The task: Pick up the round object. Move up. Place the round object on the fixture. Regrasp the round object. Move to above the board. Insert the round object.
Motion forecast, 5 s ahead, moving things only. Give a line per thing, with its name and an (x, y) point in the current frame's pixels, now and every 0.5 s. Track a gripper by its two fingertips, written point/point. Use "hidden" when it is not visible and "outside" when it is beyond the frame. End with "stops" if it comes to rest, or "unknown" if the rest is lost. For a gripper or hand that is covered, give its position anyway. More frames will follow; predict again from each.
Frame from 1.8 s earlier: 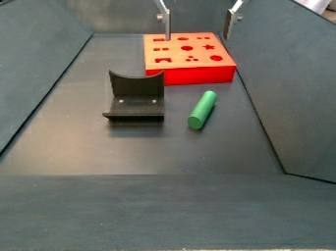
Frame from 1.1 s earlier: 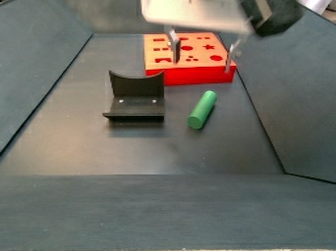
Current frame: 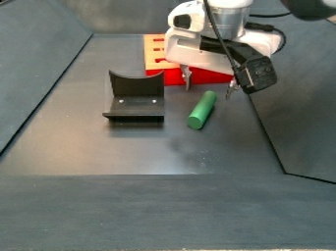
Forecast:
green cylinder: (202, 110) (202, 110) (202, 110) (209, 113) (211, 112) (210, 112) (211, 108) (214, 91) (218, 72) (222, 52) (221, 47)
gripper: (190, 88)/(224, 96) (193, 97)/(228, 106) (193, 101)/(228, 110) (202, 105)/(223, 110) (205, 105)/(221, 109) (206, 106)/(222, 110) (206, 102)/(222, 105) (209, 86)/(226, 89) (211, 69)/(230, 72) (216, 45)/(236, 48) (214, 37)/(235, 39)

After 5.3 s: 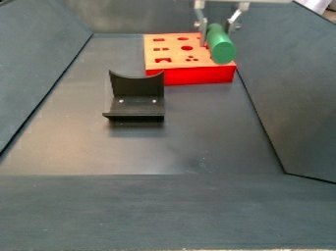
green cylinder: (221, 45) (199, 52) (177, 59) (152, 35) (132, 32) (134, 40) (136, 75) (136, 86) (135, 88) stops
gripper: (202, 44)/(223, 45) (182, 52)/(203, 52) (165, 57)/(186, 57) (141, 29)/(161, 30) (124, 24)/(144, 25) (125, 27)/(145, 28) (127, 63)/(144, 63) (126, 77)/(143, 77) (117, 78)/(154, 78) (111, 53)/(151, 53) (107, 27)/(151, 27)

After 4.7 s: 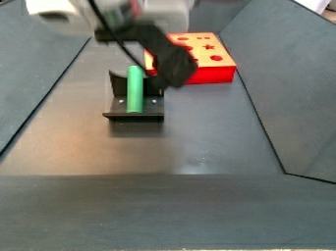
gripper: (109, 42)/(151, 41) (108, 11)/(152, 9) (110, 8)/(154, 5) (110, 11)/(154, 7) (110, 11)/(155, 7) (111, 9)/(157, 7) (111, 8)/(159, 5) (111, 7)/(159, 3) (114, 26)/(159, 23) (117, 56)/(159, 53) (120, 78)/(158, 75)

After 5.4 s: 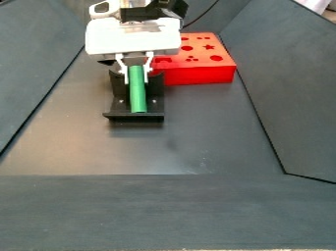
green cylinder: (138, 89) (135, 68) (132, 39) (133, 16) hidden hidden hidden hidden hidden hidden (176, 0)
gripper: (127, 86)/(150, 84) (128, 66)/(146, 65) (125, 33)/(144, 33) (125, 3)/(146, 1) outside outside outside outside outside outside outside

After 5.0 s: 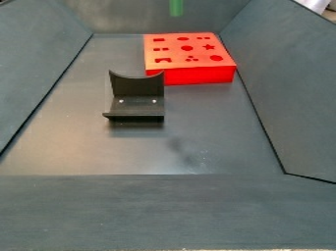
green cylinder: (176, 0) (181, 9) (183, 18) (185, 25) (186, 29) (185, 29) (186, 29) (185, 31) (185, 33) (184, 37) (183, 41)
gripper: outside (173, 2)/(187, 3) (175, 12)/(189, 12) (179, 23)/(192, 23) (179, 24)/(192, 24) (178, 25)/(192, 25) (179, 24)/(193, 24) (184, 31)/(197, 31) (180, 30)/(193, 30) (175, 32)/(188, 32) (176, 37)/(189, 37)

